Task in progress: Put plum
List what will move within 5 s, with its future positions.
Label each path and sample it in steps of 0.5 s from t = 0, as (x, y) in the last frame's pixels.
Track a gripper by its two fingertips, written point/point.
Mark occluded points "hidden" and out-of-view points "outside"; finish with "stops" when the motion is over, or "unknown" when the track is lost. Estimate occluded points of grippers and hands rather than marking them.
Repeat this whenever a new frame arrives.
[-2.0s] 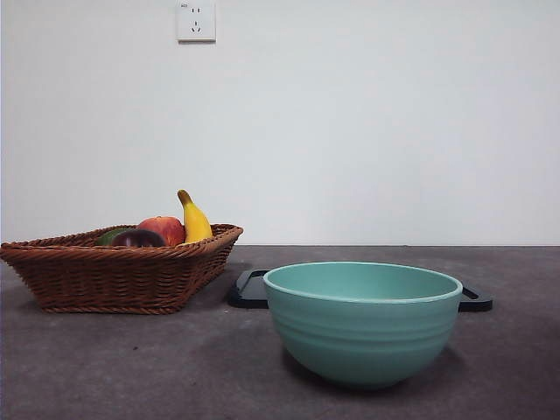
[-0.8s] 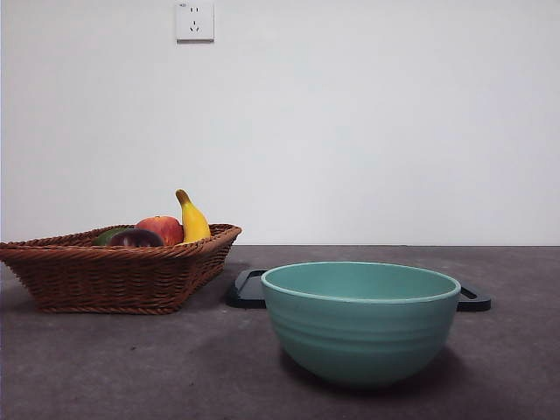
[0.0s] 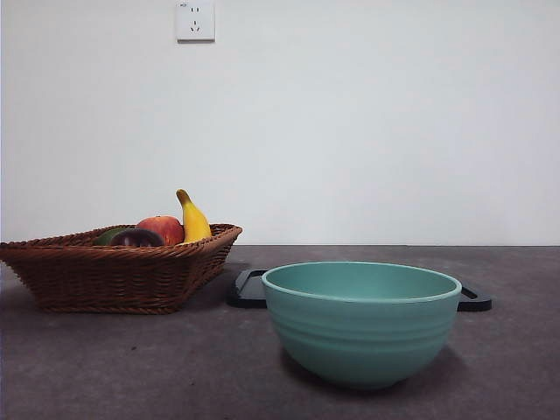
dark red plum: (136, 255) (136, 255) (136, 255) (136, 255) (134, 255) (133, 254) (156, 166) (236, 101) (340, 221) (354, 280) (345, 310)
left gripper: outside outside outside (60, 128)/(120, 100) (90, 221)/(146, 212) (106, 257)/(153, 257) (128, 170)/(177, 158) (202, 116)/(256, 81) (300, 225)/(363, 208) (317, 271)/(382, 280) (319, 262)/(388, 275)

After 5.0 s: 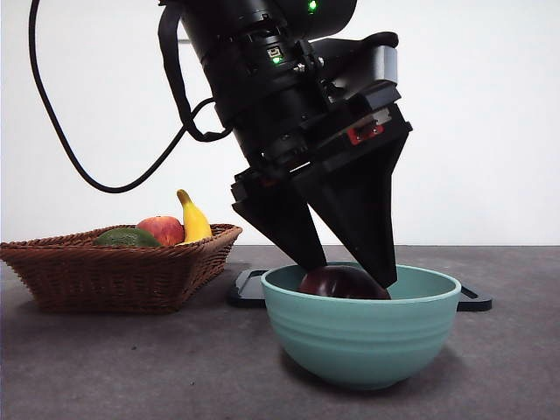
dark red plum: (345, 310) (345, 310) (345, 310) (345, 310) (345, 310) (345, 310) (337, 273) (327, 195) (339, 257) stops
teal bowl: (361, 323) (361, 323) (361, 323) (361, 323) (361, 323) (361, 323) (350, 287) (334, 206) (345, 264) stops
left gripper: (321, 270)/(390, 284) (269, 94)/(324, 64) (91, 41)/(146, 11) (24, 83)/(62, 1) (17, 95)/(51, 2) stops
right gripper: outside outside outside (557, 21)/(558, 74) (444, 158)/(502, 207) (397, 281)/(453, 286) (394, 262)/(416, 262) (376, 191)/(389, 195) (381, 251)/(391, 252) (373, 210)/(402, 214) (455, 39)/(486, 57)

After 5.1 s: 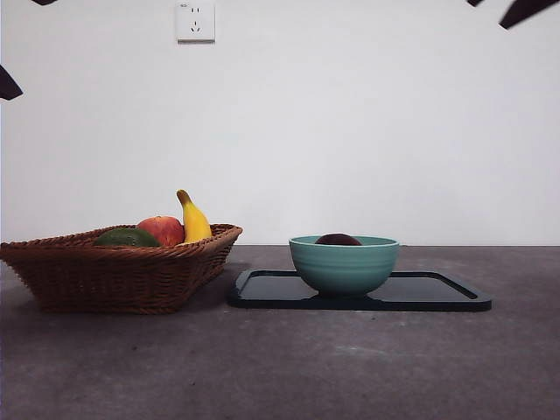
dark red plum: (339, 257) (339, 257) (339, 257) (339, 257) (339, 257) (339, 257) (339, 257) (337, 257) (332, 253) (322, 189) (305, 80)
left gripper: (19, 94)/(52, 2) (19, 94)/(52, 2) (84, 71)/(121, 1) (219, 101)/(263, 59) (295, 177)/(343, 157) (317, 230)/(366, 224) (322, 247)/(369, 243) (324, 250)/(371, 247) (321, 252)/(366, 254) (311, 183)/(358, 186) (289, 72)/(336, 70)
right gripper: (472, 4)/(503, 25) (519, 57)/(546, 86) (528, 74)/(555, 102) (526, 72)/(552, 99) (524, 71)/(551, 98) (524, 71)/(551, 98) (524, 71)/(551, 98) (522, 69)/(550, 97) stops

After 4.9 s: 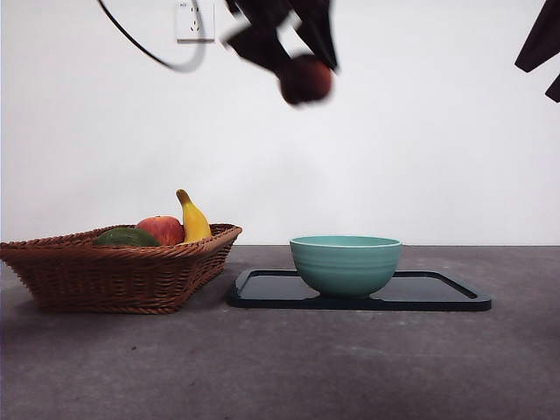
dark red plum: (305, 80) hidden (45, 60) (85, 204) (108, 252) stops
left gripper: (289, 72)/(336, 70) outside (28, 49)/(90, 51) (75, 196)/(125, 193) (99, 246)/(147, 241) (96, 218)/(146, 209) (83, 127)/(127, 95) (42, 77)/(83, 12) (17, 84)/(56, 11) stops
right gripper: (520, 68)/(549, 97) (515, 66)/(545, 94) (514, 64)/(543, 93) (514, 64)/(543, 93) (514, 64)/(543, 93) (513, 63)/(542, 92) (508, 60)/(538, 88) (504, 57)/(534, 86) (479, 54)/(517, 85) (410, 95)/(465, 123) (377, 205)/(421, 217)

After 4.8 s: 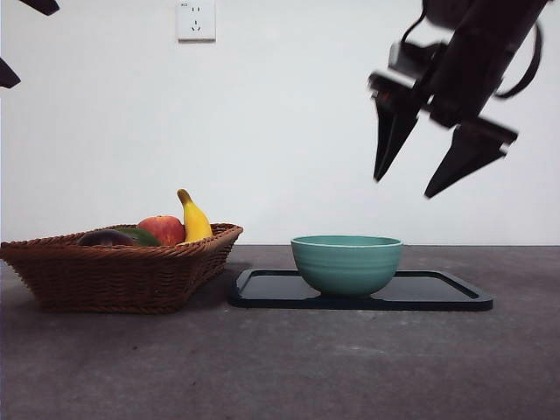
teal bowl: (347, 266) (347, 266) (354, 205) (380, 108) (368, 261) (364, 308) (363, 319) stops
left gripper: (17, 84)/(56, 11) (17, 84)/(56, 11) (17, 84)/(56, 11) (17, 84)/(56, 11) (17, 84)/(56, 11) (17, 84)/(56, 11) (17, 84)/(56, 11) (17, 84)/(56, 11) (17, 84)/(56, 11) (24, 68)/(46, 30) (30, 56)/(39, 45)
right gripper: (376, 180)/(428, 196) (379, 247)/(408, 254) (394, 193)/(404, 195) (428, 90)/(443, 95) (412, 238)/(425, 239) (409, 280)/(422, 281) (398, 217)/(428, 222) (412, 76)/(454, 99) (452, 0)/(491, 39) (477, 8)/(499, 32) (465, 7)/(474, 11)

